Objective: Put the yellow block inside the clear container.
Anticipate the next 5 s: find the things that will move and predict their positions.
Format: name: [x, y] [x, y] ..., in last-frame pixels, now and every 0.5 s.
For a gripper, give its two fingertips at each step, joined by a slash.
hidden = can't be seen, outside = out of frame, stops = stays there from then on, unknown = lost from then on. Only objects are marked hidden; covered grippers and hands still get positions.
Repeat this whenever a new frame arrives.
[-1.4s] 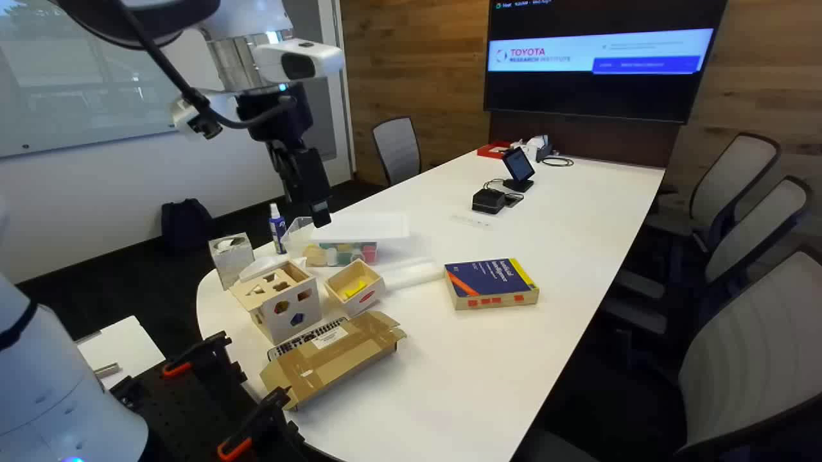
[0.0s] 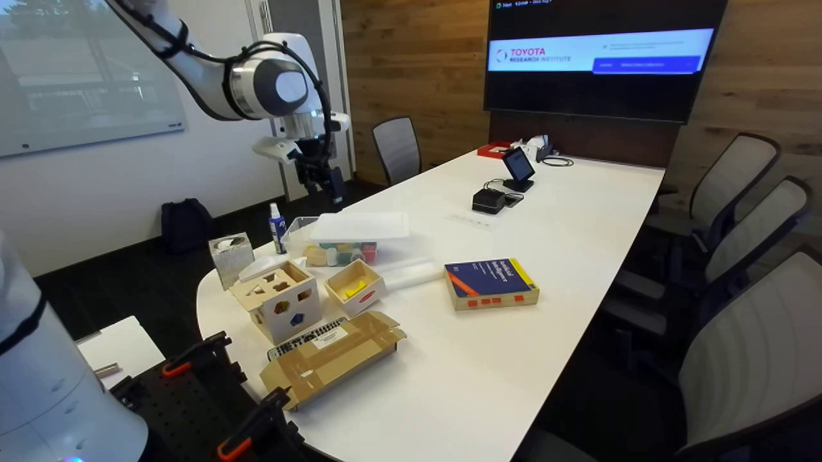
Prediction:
yellow block: [355, 287] [355, 287] [355, 287] [355, 287] [355, 287] [355, 287] [354, 288] [355, 276] [346, 257] [331, 239] [316, 221]
gripper: [338, 210]/[317, 201] [346, 246]/[327, 234] [346, 267]/[330, 251] [353, 280]/[338, 265] [362, 285]/[347, 270] [365, 291]/[351, 277] [360, 291]/[355, 285] [360, 281]/[357, 278] [356, 241]/[352, 240] [340, 204]/[336, 204] [323, 209]/[318, 209]

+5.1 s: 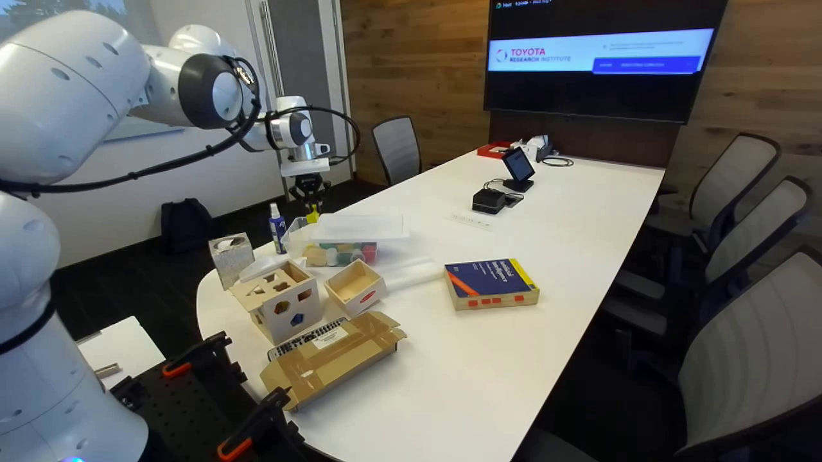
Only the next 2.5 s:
yellow block: [312, 216] [306, 224] [301, 231] [300, 243] [299, 250] [299, 252]
gripper: [319, 211]/[314, 212] [311, 220]/[306, 221] [306, 228]/[301, 229] [303, 227]/[294, 228] [318, 216]/[295, 220] [362, 192]/[336, 196]

